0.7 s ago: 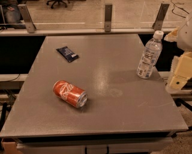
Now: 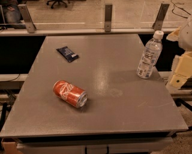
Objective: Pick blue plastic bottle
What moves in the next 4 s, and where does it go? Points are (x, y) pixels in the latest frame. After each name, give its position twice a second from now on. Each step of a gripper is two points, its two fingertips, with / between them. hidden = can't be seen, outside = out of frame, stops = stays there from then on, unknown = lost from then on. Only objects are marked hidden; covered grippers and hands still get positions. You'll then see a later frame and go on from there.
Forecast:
clear plastic water bottle: (150, 56) (150, 56) (150, 56) (150, 56) (150, 56) (149, 56) (149, 54) (149, 51) (148, 47)
robot gripper: (167, 38)/(169, 89) (173, 37)/(169, 84) (173, 38)/(165, 81) (169, 40)/(158, 79) (165, 42)/(151, 76) (157, 46)/(144, 72) (148, 51)/(138, 65) (147, 49)/(138, 61) (147, 46)/(138, 57)

